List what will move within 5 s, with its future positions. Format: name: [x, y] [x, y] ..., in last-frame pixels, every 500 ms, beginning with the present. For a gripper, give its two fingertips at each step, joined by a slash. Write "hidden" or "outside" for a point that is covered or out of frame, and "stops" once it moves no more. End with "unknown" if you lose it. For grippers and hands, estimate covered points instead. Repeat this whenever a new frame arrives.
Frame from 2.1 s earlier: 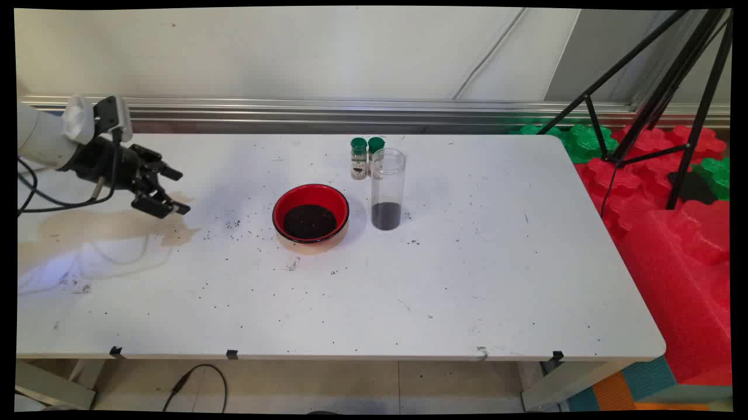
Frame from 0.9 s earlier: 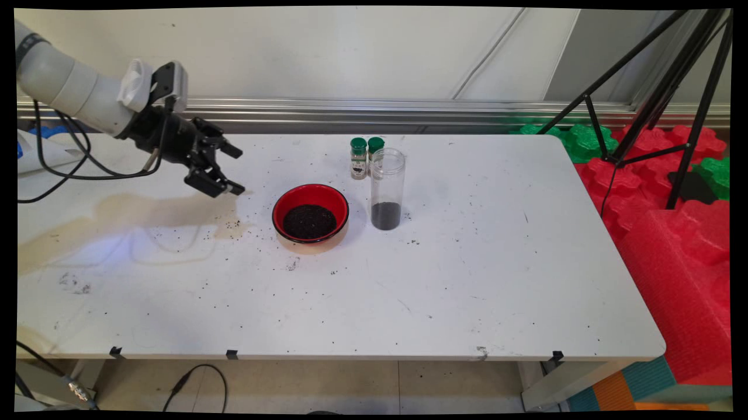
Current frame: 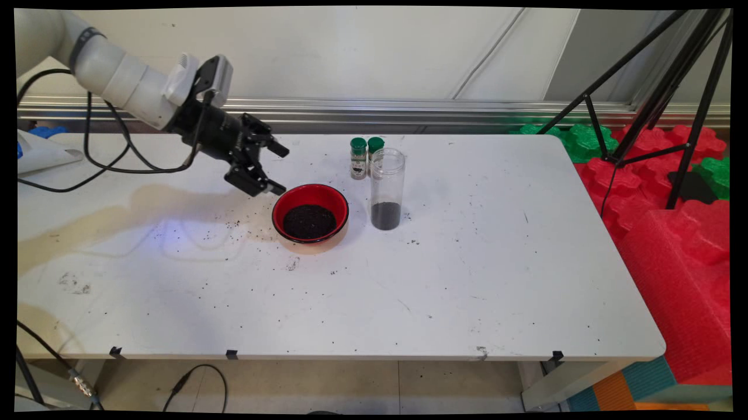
black two-finger gripper: [284, 190]/[288, 153] [304, 194]/[308, 158] [320, 198]/[325, 163] [335, 201]/[339, 167] [350, 204]/[352, 170] [365, 207]/[366, 173] [377, 209]/[378, 174] [386, 208]/[386, 175] [392, 208]/[391, 174] [395, 207]/[394, 174] [399, 202]/[397, 178]

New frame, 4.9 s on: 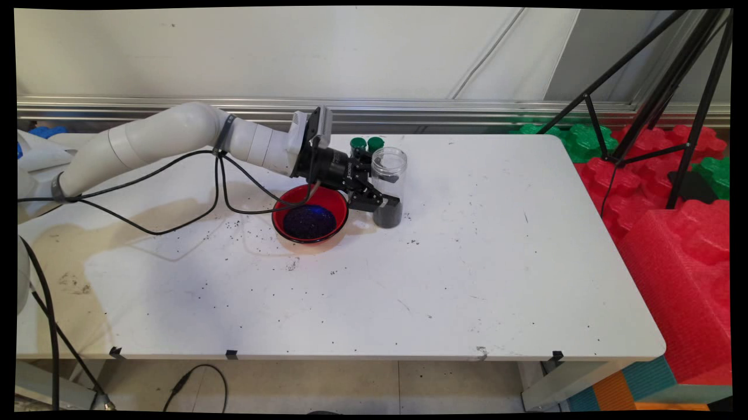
clear plastic jar: [388, 188] [388, 186] [387, 174] [380, 155] [362, 139] [340, 138] [317, 140] [308, 143] [300, 147] [297, 151] [296, 155]
black two-finger gripper: [400, 202]/[397, 178] [399, 200]/[397, 177] [399, 187]/[396, 165] [392, 168]/[389, 146] [374, 151]/[370, 128] [351, 152]/[347, 128] [327, 156]/[324, 130] [317, 160]/[317, 133] [310, 165]/[312, 135] [306, 168]/[310, 139] [306, 168]/[311, 141]

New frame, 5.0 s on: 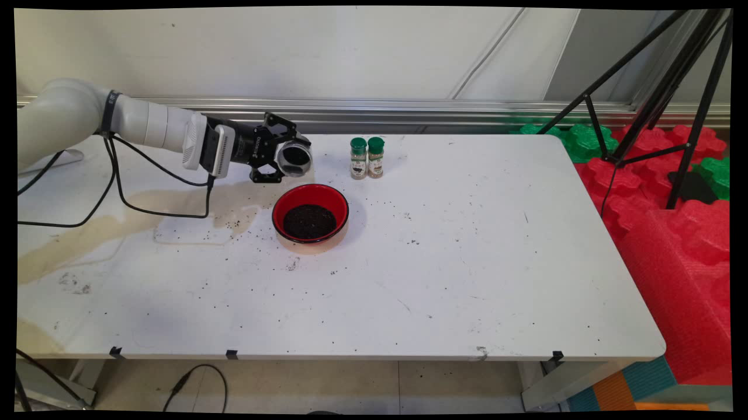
clear plastic jar: [296, 155] [297, 154] [299, 151] [303, 147] [306, 143] [309, 139] [312, 136] [314, 134] stops
black two-finger gripper: [306, 168]/[311, 141] [306, 165]/[312, 143] [310, 159]/[315, 143] [313, 153]/[319, 142] [317, 148]/[322, 139] [320, 141]/[326, 136] [323, 136]/[329, 134] [325, 134]/[331, 134] stops

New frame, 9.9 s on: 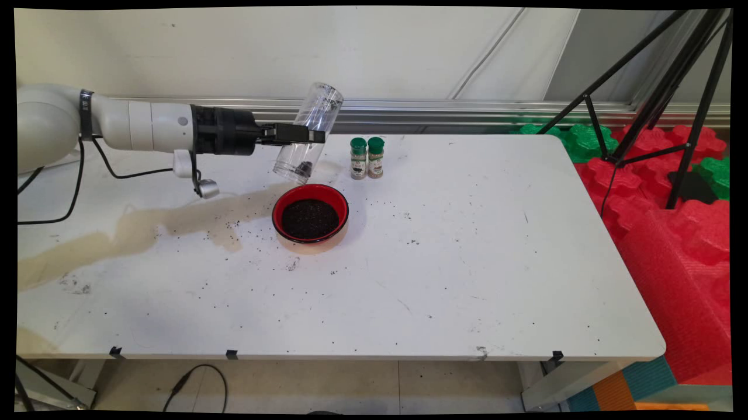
clear plastic jar: [307, 134] [305, 134] [299, 133] [295, 132] [290, 132] [288, 135] [290, 138] [294, 140] [301, 144] [317, 147] [337, 151]
black two-finger gripper: [319, 135]/[325, 136] [316, 138]/[322, 133] [313, 141]/[318, 127] [309, 144]/[314, 123] [304, 148]/[309, 118] [300, 152]/[304, 120] [304, 157]/[306, 125] [308, 160]/[307, 128] [315, 162]/[313, 134] [331, 164]/[328, 138] [350, 166]/[347, 141]

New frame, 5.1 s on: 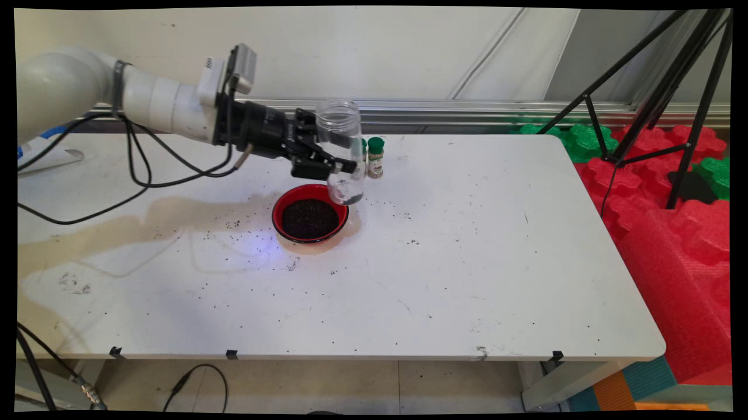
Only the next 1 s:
clear plastic jar: [342, 152] [363, 167] [383, 182]
black two-finger gripper: [355, 167]/[352, 142] [376, 181]/[372, 157] [397, 195]/[393, 173]

